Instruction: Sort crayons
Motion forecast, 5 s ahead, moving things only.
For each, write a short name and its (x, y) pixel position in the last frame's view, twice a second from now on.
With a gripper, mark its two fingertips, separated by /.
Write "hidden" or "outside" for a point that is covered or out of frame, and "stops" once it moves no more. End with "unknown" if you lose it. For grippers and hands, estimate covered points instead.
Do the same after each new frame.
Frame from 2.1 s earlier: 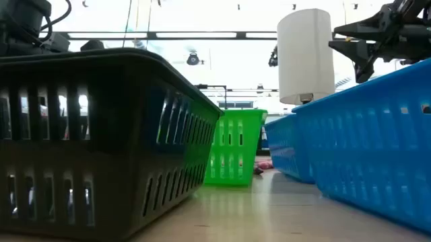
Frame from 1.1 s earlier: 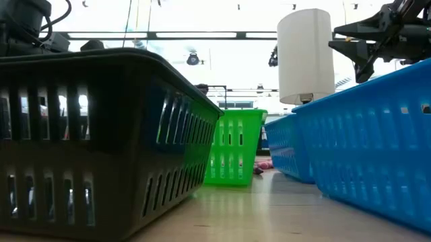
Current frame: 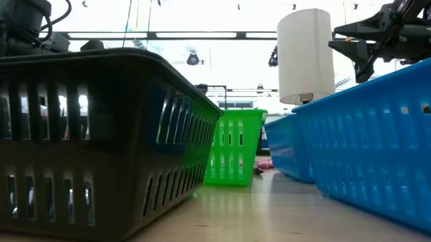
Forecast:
robot's left gripper: (102, 90)/(110, 85) (102, 90)/(110, 84) (102, 90)/(110, 84) (121, 82)/(127, 75) (121, 82)/(127, 74) (135, 53)/(137, 45) (157, 49)/(159, 43) (164, 60)/(166, 54) (164, 65)/(166, 59) stops
robot's right gripper: (332, 33)/(327, 45) (332, 33)/(327, 45) (332, 33)/(327, 45) (336, 14)/(330, 28) (332, 21)/(329, 34) (317, 41)/(316, 52) (282, 69)/(284, 75) (261, 101)/(261, 103) (271, 142)/(265, 140) (271, 155)/(264, 153) (259, 149)/(254, 147)

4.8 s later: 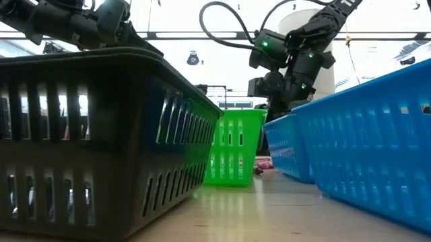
dark red crayon: hidden hidden hidden hidden hidden hidden (256, 85) (311, 58) hidden hidden hidden
robot's left gripper: (164, 65)/(166, 60) (164, 64)/(166, 59) (164, 65)/(166, 59) (164, 65)/(166, 59) (164, 65)/(166, 59) (164, 65)/(166, 60) (164, 64)/(166, 59) (165, 65)/(167, 60) (168, 52)/(171, 47) (184, 78)/(188, 75) (188, 97)/(192, 94)
robot's right gripper: (269, 153)/(262, 151) (258, 160)/(253, 158) (257, 162)/(256, 162) (256, 152)/(255, 152) (239, 126)/(238, 126) (243, 102)/(242, 102) (260, 85)/(259, 85) (314, 55)/(312, 56) (368, 72)/(366, 73) (352, 104)/(347, 105) (351, 107)/(346, 109)

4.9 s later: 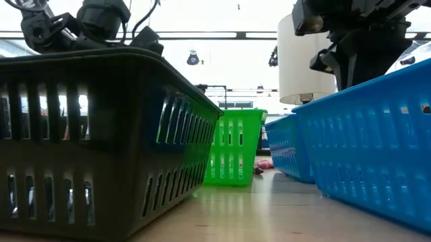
robot's left gripper: (188, 93)/(192, 91) (185, 109)/(188, 107) (174, 130)/(176, 131) (169, 144)/(171, 145) (176, 155)/(177, 157) (172, 164)/(173, 165) (170, 156)/(170, 157) (199, 114)/(200, 114) (209, 97)/(209, 97) (200, 99)/(201, 100) (209, 94)/(210, 94)
robot's right gripper: (351, 107)/(346, 109) (352, 107)/(347, 109) (340, 81)/(335, 85) (316, 80)/(312, 83) (310, 77)/(305, 80) (308, 76)/(304, 79) (307, 76)/(303, 80) (299, 94)/(296, 95) (280, 89)/(280, 90) (265, 96)/(265, 98) (265, 96)/(264, 98)

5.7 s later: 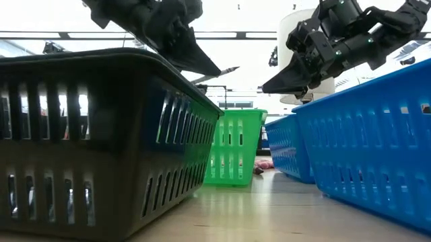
black crayon with gray wrapper: (212, 76) (203, 65) (204, 85) (219, 71) (232, 22) hidden (221, 46) (209, 71) (205, 80) hidden hidden
robot's left gripper: (220, 77)/(220, 76) (210, 71)/(210, 70) (209, 89)/(209, 89) (236, 66)/(237, 63) (246, 30)/(247, 26) outside (240, 51)/(241, 48) (215, 80)/(216, 76) (211, 87)/(213, 83) (207, 98)/(208, 95) (195, 133)/(195, 129)
robot's right gripper: (264, 87)/(263, 90) (271, 92)/(271, 94) (259, 75)/(259, 77) (252, 66)/(253, 70) (273, 67)/(273, 72) (257, 42)/(258, 48) (281, 64)/(282, 70) (280, 60)/(280, 66) (279, 52)/(278, 59) (280, 55)/(280, 61) (280, 51)/(278, 58)

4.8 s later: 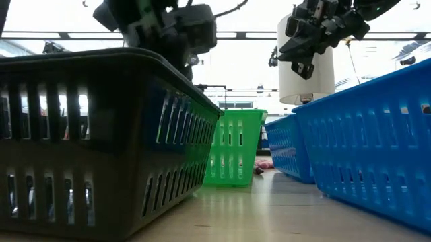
robot's left gripper: (200, 121)/(199, 118) (198, 130)/(196, 118) (208, 104)/(214, 94) (204, 115)/(210, 110) (200, 119)/(204, 115) (202, 131)/(208, 128) (200, 151)/(207, 149) (204, 155)/(210, 154) (203, 159)/(208, 159) (201, 162)/(202, 162) (200, 149)/(200, 149)
robot's right gripper: (280, 51)/(278, 58) (279, 51)/(278, 58) (278, 61)/(277, 67) (271, 81)/(269, 90) (271, 84)/(271, 94) (263, 76)/(263, 86) (259, 59)/(257, 68) stops

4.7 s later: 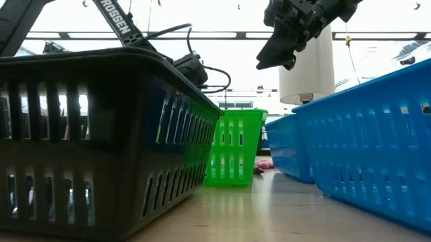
robot's left gripper: (200, 162)/(201, 162) (205, 126)/(205, 126) (218, 74)/(218, 74) (259, 44)/(259, 44) (345, 75)/(346, 74) (353, 99)/(369, 78) (224, 109)/(233, 101) (161, 142)/(169, 139) (136, 154)/(149, 151) (137, 151)/(152, 148) (142, 156)/(155, 154)
robot's right gripper: (258, 60)/(258, 68) (260, 51)/(261, 60) (266, 51)/(266, 60) (278, 78)/(279, 86) (286, 81)/(289, 85) (285, 79)/(287, 84) (285, 78)/(286, 84) (284, 77)/(285, 83) (283, 77)/(285, 83) (282, 75)/(284, 82) (277, 72)/(278, 78)

